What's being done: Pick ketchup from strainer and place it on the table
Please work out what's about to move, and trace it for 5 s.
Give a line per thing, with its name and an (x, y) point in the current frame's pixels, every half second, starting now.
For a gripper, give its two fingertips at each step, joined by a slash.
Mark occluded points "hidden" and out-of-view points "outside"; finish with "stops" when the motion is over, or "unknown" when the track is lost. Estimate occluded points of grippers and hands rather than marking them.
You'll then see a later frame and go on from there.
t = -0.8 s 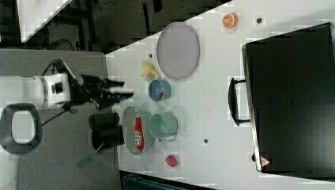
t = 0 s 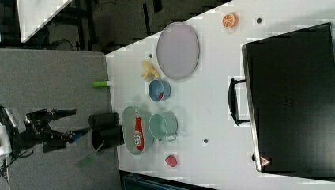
red ketchup bottle: (139, 132) (139, 132) (139, 132) (139, 132) (139, 132) (139, 132) (131, 136) (117, 140) (105, 136) (121, 122) (137, 108)
black robot gripper: (76, 111)/(89, 129) (89, 123)/(97, 132) (97, 132)/(102, 135) (113, 132)/(118, 134) (136, 131)/(141, 131) (138, 129)/(142, 130) (132, 133)/(136, 134) (118, 138)/(122, 140) (106, 135)/(110, 136) (123, 120)/(127, 121) (140, 106)/(144, 107)

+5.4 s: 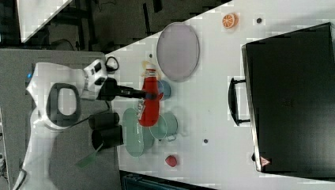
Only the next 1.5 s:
red ketchup bottle: (149, 98) (175, 107) (189, 109) (195, 107)
black robot gripper: (153, 96)/(157, 97) (178, 105)/(182, 105) (188, 107)/(193, 107) (186, 104)/(193, 103)

